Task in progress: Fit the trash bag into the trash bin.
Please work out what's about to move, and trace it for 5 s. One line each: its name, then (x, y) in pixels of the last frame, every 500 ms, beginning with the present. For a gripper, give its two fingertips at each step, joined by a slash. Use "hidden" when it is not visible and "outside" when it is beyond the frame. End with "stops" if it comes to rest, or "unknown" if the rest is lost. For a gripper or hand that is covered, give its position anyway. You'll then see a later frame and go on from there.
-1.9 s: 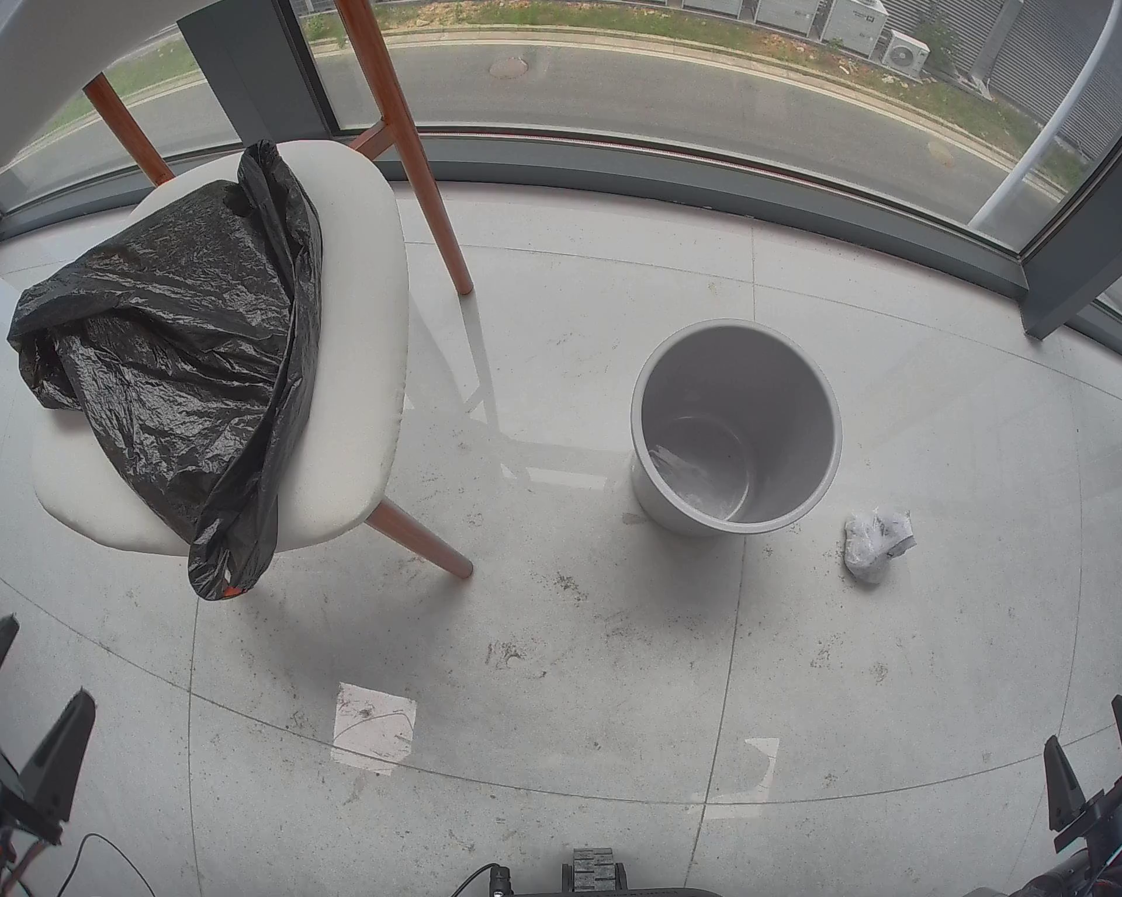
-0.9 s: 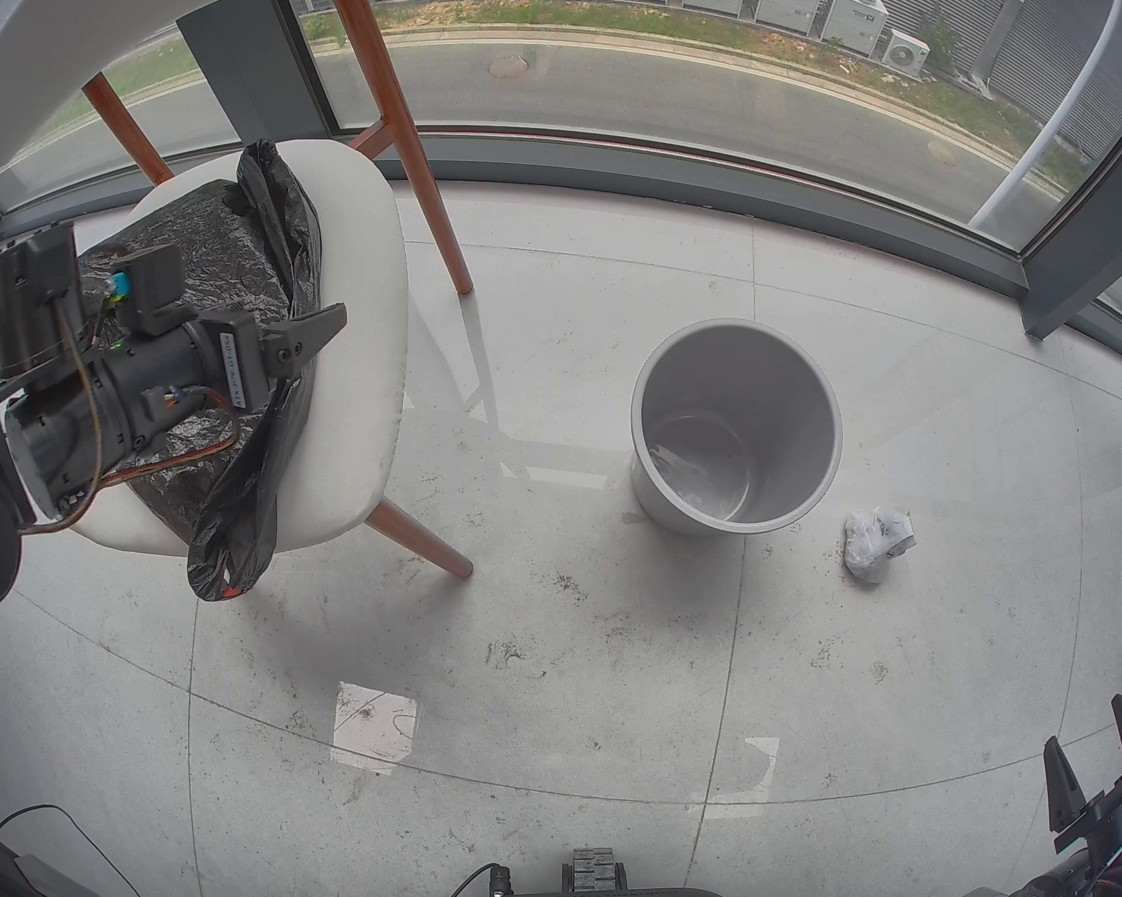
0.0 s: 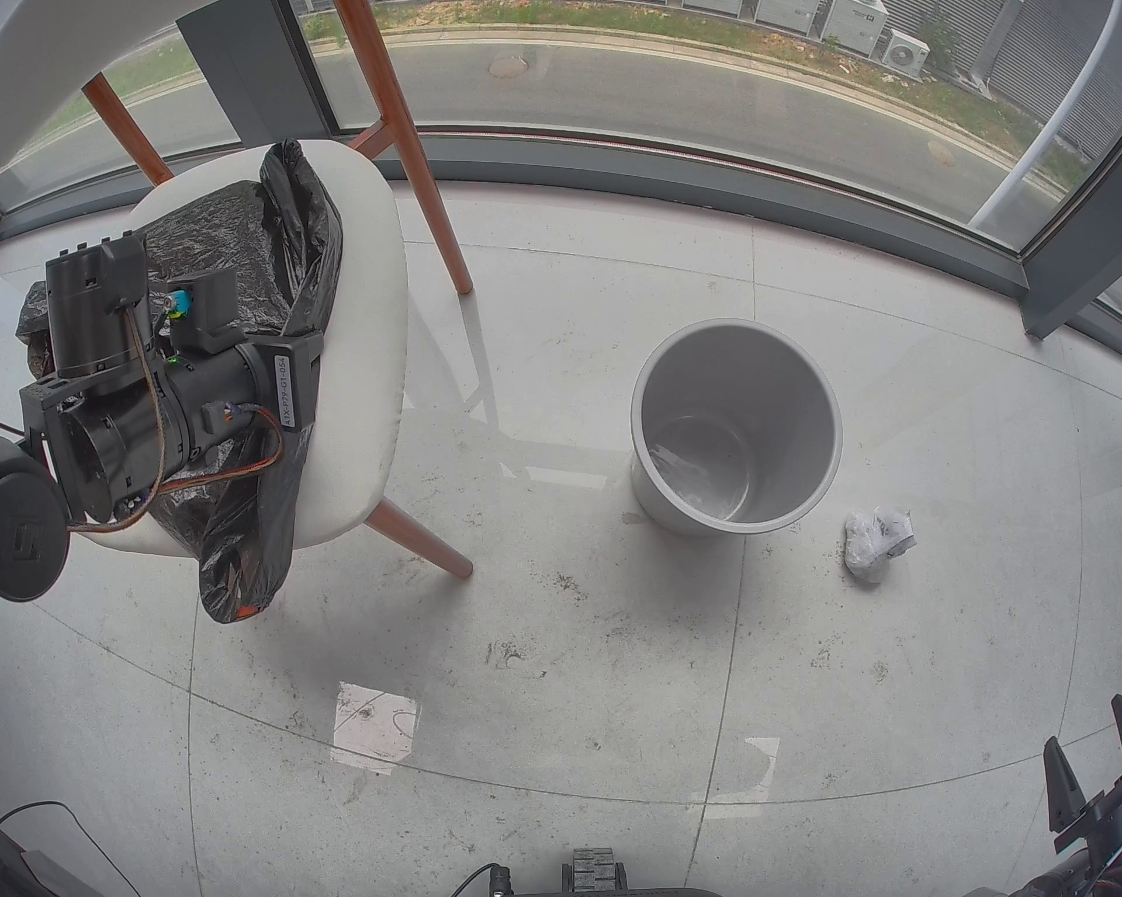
black plastic trash bag: (207, 363) (175, 361) (157, 355) (194, 337) (262, 322) (361, 337) (455, 373) (522, 376) (538, 389) (544, 468) (546, 554)
crumpled white paper: (875, 545) (875, 545) (871, 545) (852, 548) (799, 551) (772, 548) (768, 547) (768, 547) (769, 562) (772, 598) (773, 616)
robot's left gripper: (312, 348)/(318, 349) (228, 352)/(233, 350) (216, 278)/(217, 272) (222, 235)/(219, 230) (294, 209)/(290, 202) (388, 210)/(384, 204) (487, 273)/(483, 268) (578, 288)/(575, 283) (577, 301)/(575, 296) (605, 375)/(603, 370) (592, 559)/(590, 557)

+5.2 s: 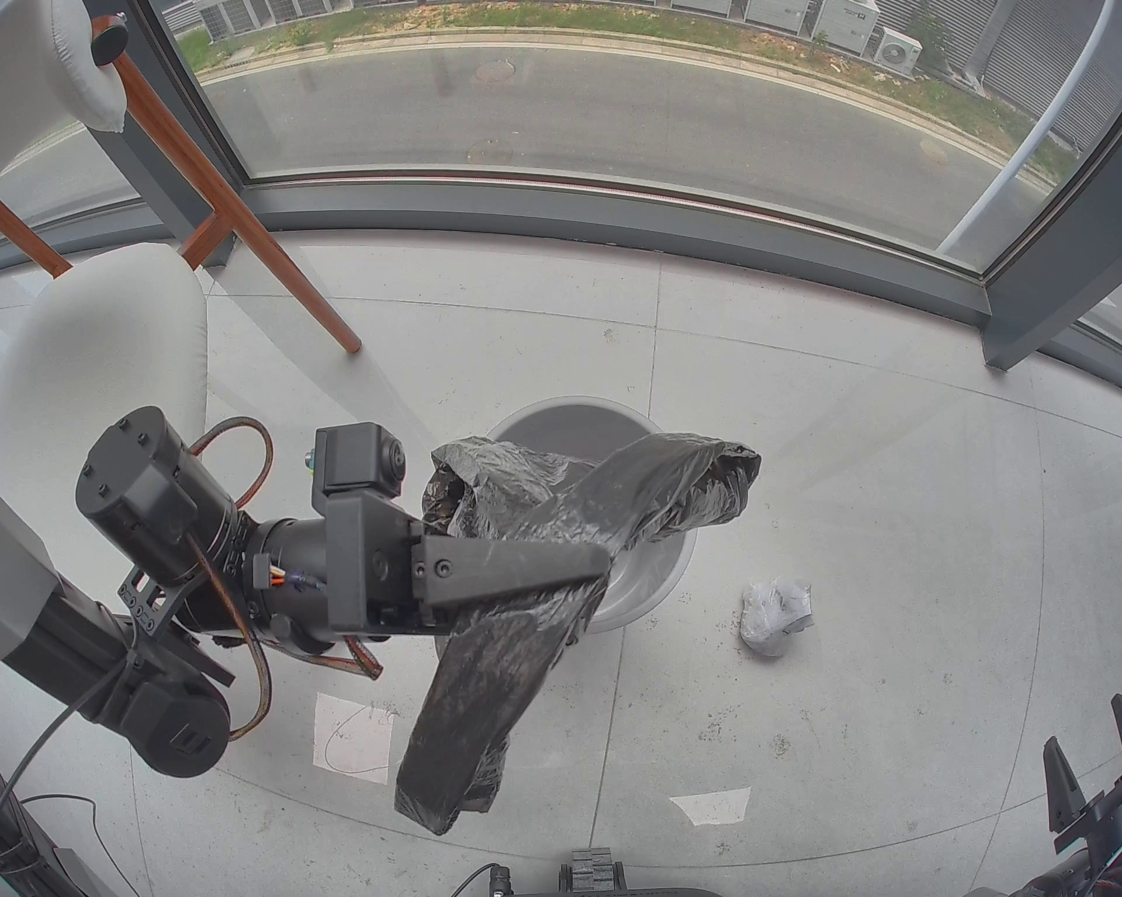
black plastic trash bag: (543, 582) (577, 550) (638, 599) (578, 558) (532, 519) (545, 495) (555, 512) (528, 551) (537, 520) (532, 514) (545, 508)
robot's left gripper: (600, 558)/(599, 556) (653, 547)/(652, 545) (716, 592)/(717, 590) (609, 552)/(610, 551) (532, 461)/(535, 461) (556, 385)/(559, 384) (568, 455)/(572, 454) (537, 588)/(542, 589) (541, 562)/(545, 568) (514, 586)/(516, 593) (518, 580)/(518, 588)
robot's right gripper: (1052, 740)/(1113, 702) (1051, 740)/(1113, 702) (1051, 740)/(1113, 702) (1052, 740)/(1113, 702) (1051, 740)/(1113, 702) (1051, 740)/(1113, 702) (1051, 740)/(1113, 702) (1052, 740)/(1113, 703) (1066, 695)/(1112, 666) (973, 523)/(1007, 524) (729, 489)/(816, 492)

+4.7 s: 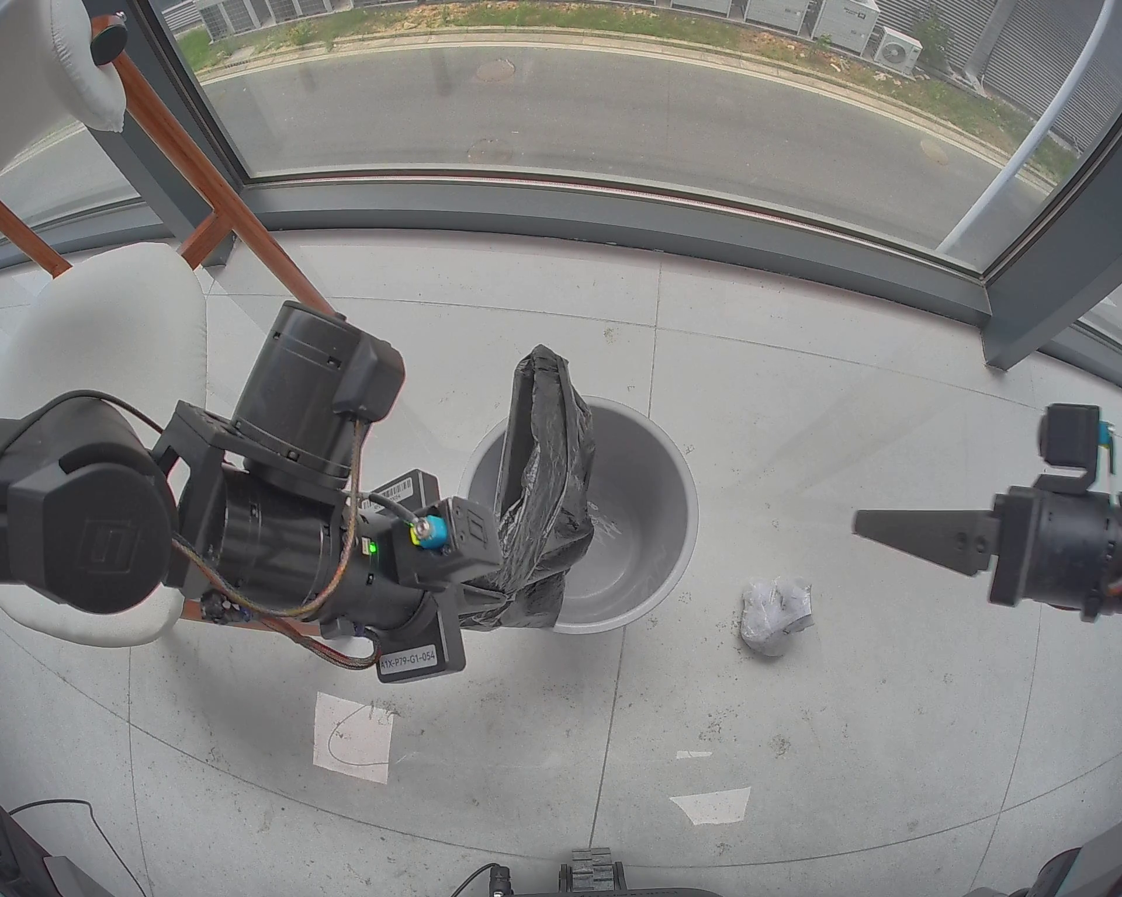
black plastic trash bag: (526, 519) (558, 501) (589, 508) (589, 526) (585, 532) (586, 522) (602, 524) (617, 543) (628, 564) stops
robot's left gripper: (498, 592)/(500, 600) (543, 566)/(543, 574) (561, 590)/(560, 597) (548, 585)/(547, 593) (533, 568)/(533, 576) (531, 548)/(531, 557) (532, 512)/(535, 520) (570, 574)/(573, 583) (560, 560)/(608, 670) (577, 508)/(645, 606) (579, 526)/(644, 619)
robot's right gripper: (858, 525)/(915, 523) (671, 502)/(769, 501) (596, 503)/(701, 501) (655, 533)/(749, 523) (691, 503)/(778, 501) (695, 491)/(699, 491) (690, 462)/(694, 462) (730, 460)/(734, 460) (729, 500)/(733, 500) stops

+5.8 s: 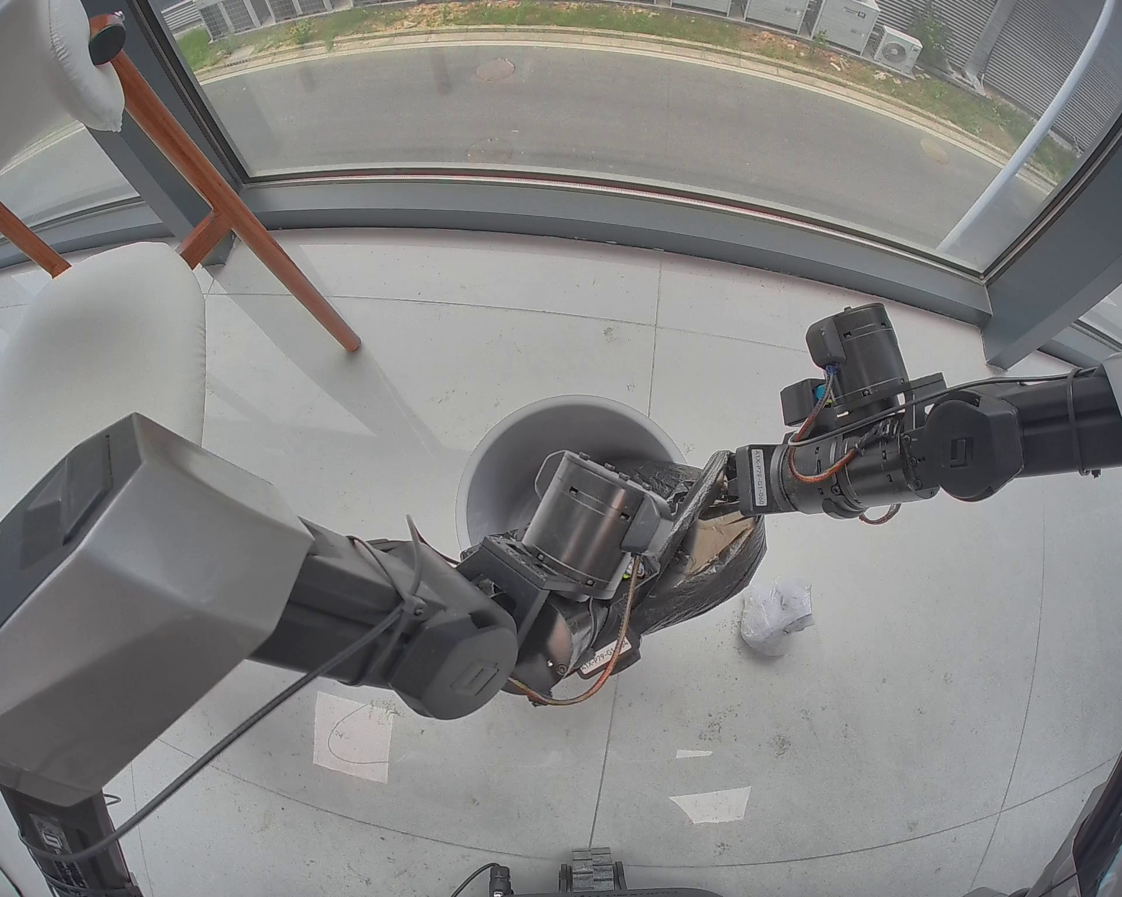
black plastic trash bag: (621, 564) (617, 557) (622, 540) (602, 513) (596, 494) (587, 517) (587, 517) (587, 517) (587, 517) (586, 516) (581, 509)
robot's left gripper: (561, 540)/(623, 630) (588, 597)/(591, 602) (606, 527)/(609, 531) (544, 408)/(549, 412) (516, 368)/(520, 372) (507, 375)/(511, 379) (502, 426)/(506, 429) (510, 424)/(525, 438) (466, 401)/(543, 470) (507, 456)/(518, 466) (486, 434)/(490, 437)
robot's right gripper: (731, 492)/(735, 492) (733, 488)/(737, 488) (736, 493)/(740, 493) (721, 451)/(725, 451) (729, 438)/(732, 438) (707, 458)/(782, 456) (718, 447)/(793, 445) (721, 463)/(796, 460) (714, 470)/(790, 465) stops

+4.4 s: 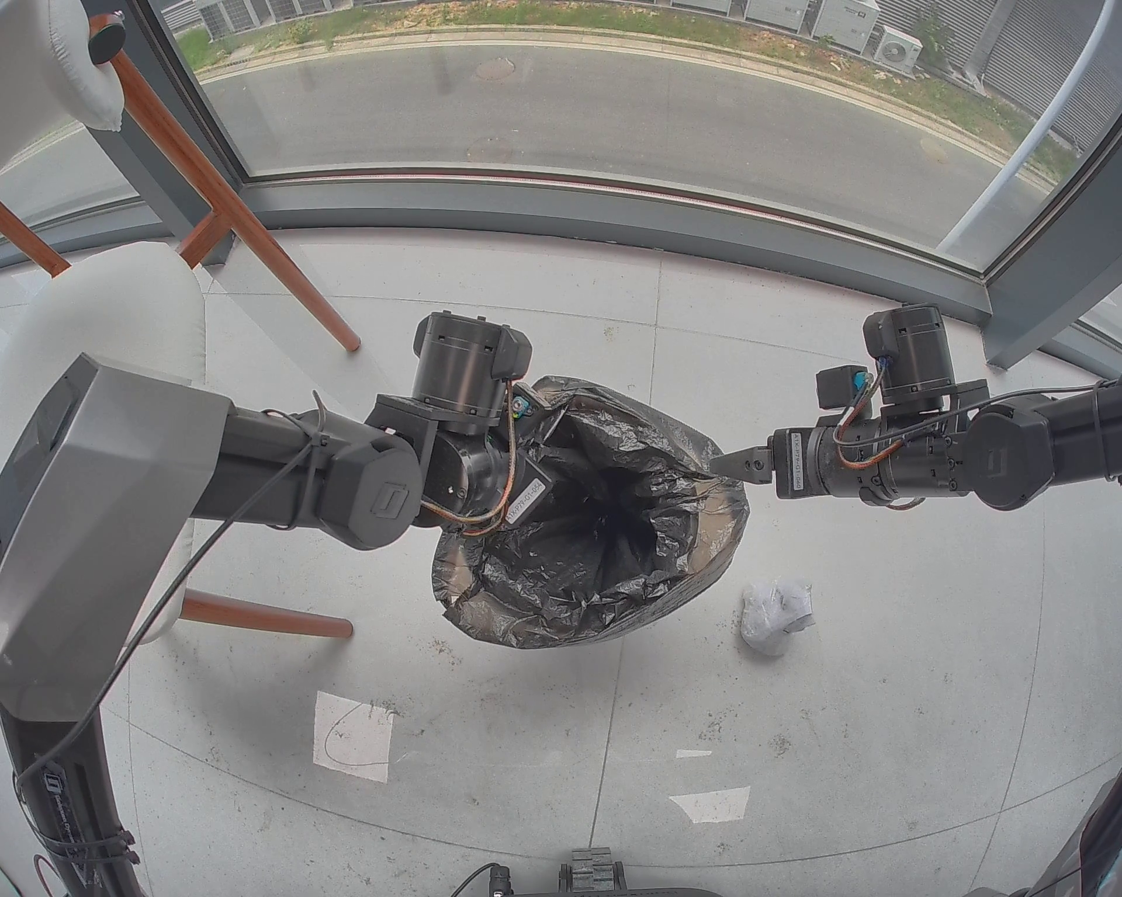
black plastic trash bag: (587, 517) (582, 511) (577, 505) (579, 511) (581, 518) (578, 522) (528, 525) (466, 528) (457, 488) (459, 446) (459, 422)
crumpled white paper: (773, 617) (773, 617) (773, 617) (773, 617) (773, 617) (770, 618) (733, 624) (685, 630) (675, 598) (674, 564) (673, 545)
robot's left gripper: (494, 438)/(529, 470) (495, 444)/(499, 447) (453, 406)/(457, 409) (409, 385)/(474, 436) (375, 344)/(462, 402) (317, 294)/(420, 337) (298, 290)/(404, 332) (267, 286)/(375, 319) (263, 290)/(371, 323) (252, 278)/(360, 316) (245, 281)/(353, 319)
robot's right gripper: (713, 470)/(789, 465) (713, 471)/(789, 466) (710, 468)/(786, 462) (713, 454)/(789, 450) (785, 447)/(854, 451) (872, 467)/(932, 476) (854, 491)/(914, 497) (799, 489)/(860, 490) (750, 502)/(812, 500) (712, 497)/(774, 493) (674, 518)/(735, 510)

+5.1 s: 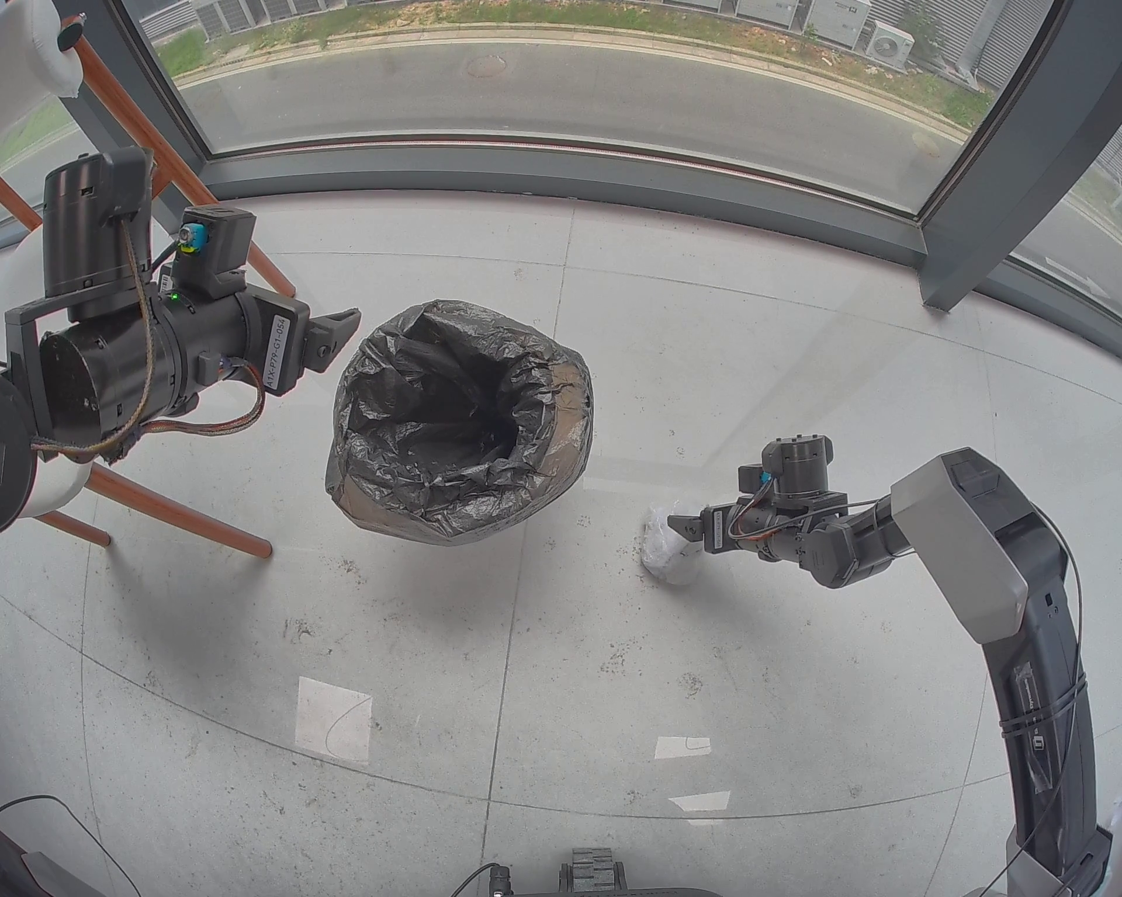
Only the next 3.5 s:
crumpled white paper: (673, 545) (691, 536) (692, 444) (564, 375) (473, 367) (456, 442) stops
robot's left gripper: (245, 282)/(353, 320) (240, 286)/(347, 324) (225, 270)/(332, 302) (222, 265)/(330, 294) (208, 270)/(316, 299) (120, 250)/(224, 260) outside/(12, 330) outside
robot's right gripper: (670, 523)/(730, 513) (708, 523)/(711, 522) (734, 417)/(739, 417) (581, 343)/(587, 344) (472, 267)/(561, 287) (711, 222)/(789, 268) (1037, 410)/(1077, 433) (1056, 711)/(1107, 664)

